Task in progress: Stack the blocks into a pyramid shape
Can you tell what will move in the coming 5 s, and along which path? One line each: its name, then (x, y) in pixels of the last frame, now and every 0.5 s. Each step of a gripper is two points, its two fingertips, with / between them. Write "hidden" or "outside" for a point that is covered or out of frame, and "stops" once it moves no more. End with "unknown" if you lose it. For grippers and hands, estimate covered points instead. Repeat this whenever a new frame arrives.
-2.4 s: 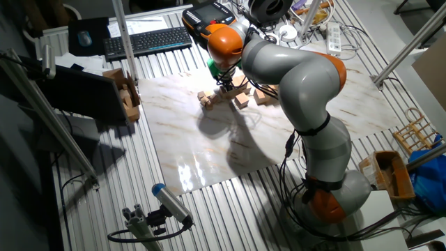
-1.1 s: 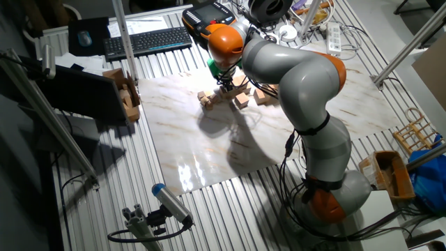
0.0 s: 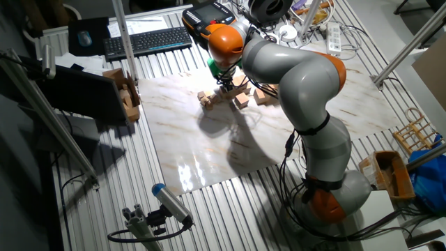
gripper: (224, 86)/(224, 86) (224, 86)/(224, 86) (224, 87)/(224, 87) (222, 84)/(222, 84) (224, 81)/(224, 81) (228, 81)/(228, 81) (233, 83)/(233, 83) stops

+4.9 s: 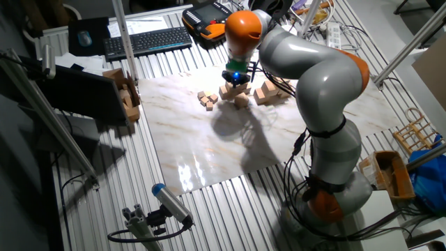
gripper: (234, 86)/(234, 86) (234, 86)/(234, 86) (234, 86)/(234, 86) (234, 86)/(234, 86) (236, 88)/(236, 88) (238, 88)/(238, 88) (237, 90)/(237, 90) (240, 92)/(240, 92) (241, 95)/(242, 94) (238, 97)/(246, 93) (235, 99)/(248, 92)

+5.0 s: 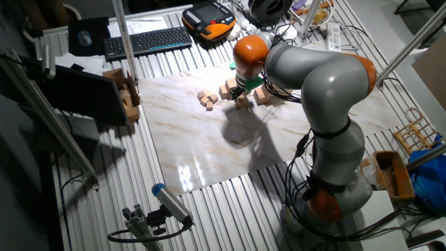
wooden cube: (241, 100) (241, 100) (241, 100) (241, 100) (241, 101) (242, 101) (242, 101) (243, 101) (243, 99) (243, 94) (243, 87)
gripper: (235, 99)/(248, 92) (234, 102)/(248, 94) (235, 102)/(246, 96) (235, 102)/(246, 96) (235, 102)/(246, 96) (237, 101)/(245, 97) (237, 101)/(245, 97) (238, 101)/(246, 97) (239, 99)/(247, 96) (239, 93)/(248, 90) (238, 84)/(247, 82)

